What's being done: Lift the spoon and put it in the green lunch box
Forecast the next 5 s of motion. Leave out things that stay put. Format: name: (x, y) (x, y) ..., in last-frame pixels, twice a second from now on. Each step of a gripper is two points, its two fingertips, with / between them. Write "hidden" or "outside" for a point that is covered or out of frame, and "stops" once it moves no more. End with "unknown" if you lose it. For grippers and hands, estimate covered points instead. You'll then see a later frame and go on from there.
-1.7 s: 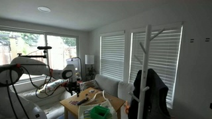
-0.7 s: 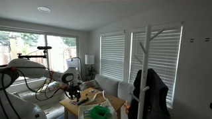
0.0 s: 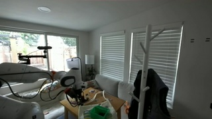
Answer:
gripper: (82, 105)/(77, 101) (82, 105)/(77, 101) (88, 104)/(81, 101) (92, 104)/(85, 101) (92, 103)/(85, 99) (94, 103)/(88, 99) (97, 106)/(92, 103) (97, 105)/(93, 103) (96, 106)/(94, 105) (98, 105)/(95, 103) (97, 103)/(94, 102)

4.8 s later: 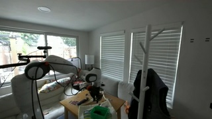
metal spoon: (98, 104) (98, 104) (98, 104) (98, 104) (98, 104) (98, 105) (98, 105) (98, 98) (97, 96) (96, 98) (98, 100)
gripper: (97, 103)/(94, 101) (95, 104)/(93, 103) (94, 107)/(92, 106) (95, 108)/(92, 107) (95, 108)/(93, 107) (96, 109)/(94, 108) (96, 109)/(95, 108) (97, 101)/(96, 101) (95, 99)/(94, 99) (93, 102)/(93, 101) (94, 102)/(93, 101)

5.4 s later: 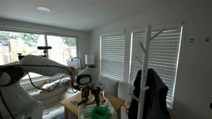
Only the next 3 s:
metal spoon: (101, 103) (98, 108) (97, 108) (95, 109) (96, 110) (97, 111) (98, 111)
gripper: (98, 106)/(98, 105) (93, 110)/(94, 109) (92, 109)/(93, 109) (91, 109)/(92, 108) (92, 109)/(92, 109) (94, 111)/(94, 110) (94, 111)/(95, 110)

